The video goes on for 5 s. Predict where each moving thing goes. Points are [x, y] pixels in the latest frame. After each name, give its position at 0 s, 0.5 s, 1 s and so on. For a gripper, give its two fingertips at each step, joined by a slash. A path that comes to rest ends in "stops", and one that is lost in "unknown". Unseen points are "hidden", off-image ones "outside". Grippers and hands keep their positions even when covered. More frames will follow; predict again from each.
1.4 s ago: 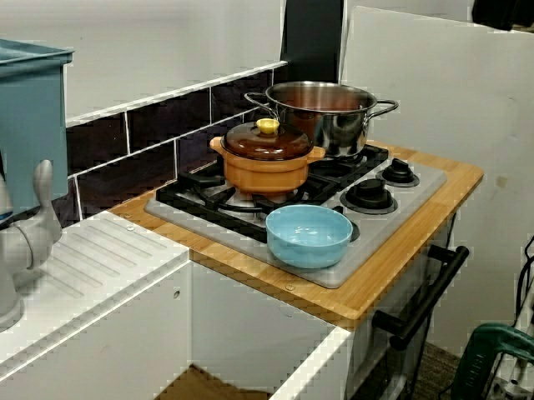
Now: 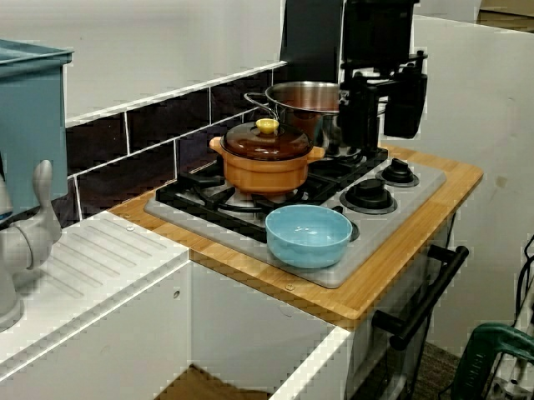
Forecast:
black robot gripper: [360, 149]/[400, 136] [346, 165]/[387, 152] [331, 181]/[375, 168] [319, 195]/[363, 181] [319, 205]/[356, 185] [323, 218]/[347, 188] [322, 222]/[340, 189] [319, 223]/[334, 190] [311, 231]/[323, 196] [299, 246]/[308, 209] [304, 253]/[311, 216]

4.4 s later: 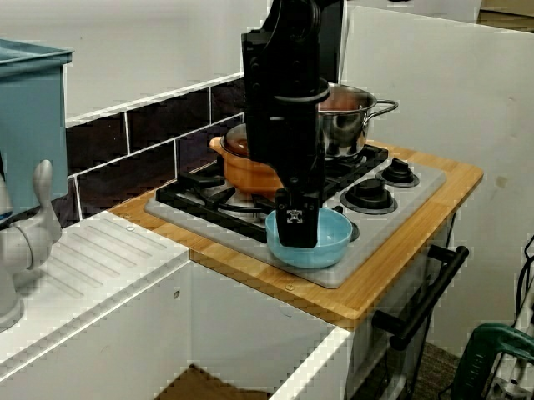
light blue bowl: [309, 236] [309, 236] [307, 236] [304, 238] [301, 239] [302, 239] [303, 239] [303, 239] [303, 239] [297, 232] [290, 225]
black robot gripper: [298, 245]/[308, 208] [303, 252]/[311, 214] [300, 261]/[307, 223] [288, 275]/[295, 234] [275, 289]/[284, 246] [275, 286]/[283, 243] [275, 283]/[282, 241] [275, 281]/[282, 239] [275, 279]/[282, 238] [280, 272]/[285, 244] [284, 264]/[288, 250]

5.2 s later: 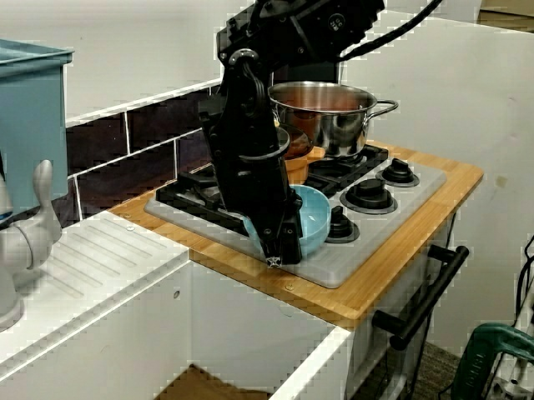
light blue bowl: [288, 223] [302, 204] [303, 198] [283, 161] [248, 137] [201, 135] [186, 138] [171, 141] [169, 153] [170, 167] [154, 195]
black robot gripper: [286, 261]/[289, 252] [303, 245]/[305, 236] [305, 238]/[307, 230] [282, 198]/[284, 190] [245, 173]/[248, 166] [196, 171]/[199, 164] [177, 170]/[181, 163] [159, 169]/[164, 162] [156, 181]/[161, 174] [156, 198]/[161, 190] [141, 228]/[146, 221]

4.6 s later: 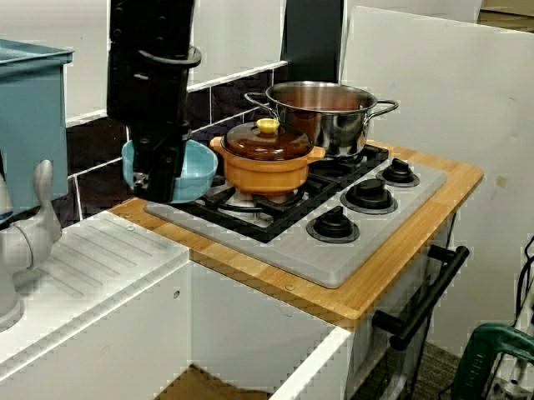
light blue bowl: [170, 170] [152, 197] [147, 208] [149, 213] [151, 218] [152, 221] [151, 223] [161, 295] [171, 368] [175, 398] [175, 398]
black robot gripper: [156, 201]/[161, 193] [140, 231]/[145, 223] [135, 242]/[140, 234] [138, 246]/[143, 239] [140, 251]/[145, 243] [141, 253]/[146, 245] [140, 253]/[145, 246] [137, 260]/[148, 241] [135, 267]/[151, 235] [154, 246]/[172, 212] [187, 207]/[205, 175]

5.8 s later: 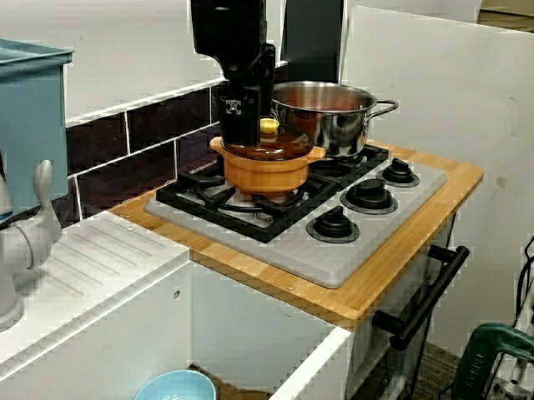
black robot gripper: [240, 144]/[258, 118] [267, 129]/[285, 102] [276, 122]/[293, 98] [285, 115]/[302, 94] [295, 108]/[311, 90] [289, 114]/[308, 98] [279, 112]/[302, 100] [276, 121]/[299, 108] [275, 124]/[297, 111] [275, 126]/[294, 113] [275, 128]/[291, 115]

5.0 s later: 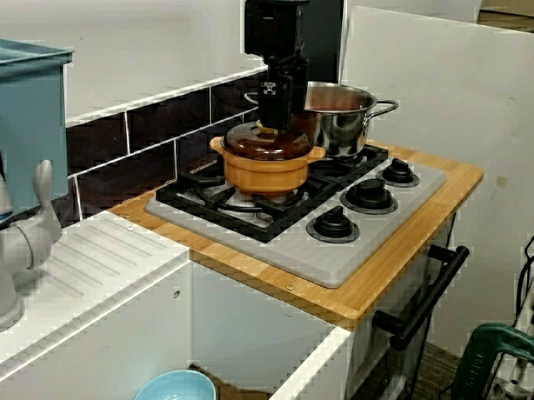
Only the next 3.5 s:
black robot gripper: [275, 128]/[291, 115] [273, 131]/[289, 116] [272, 132]/[287, 117] [272, 133]/[287, 118] [272, 135]/[286, 120] [273, 137]/[285, 121] [272, 138]/[283, 123] [271, 138]/[280, 125]

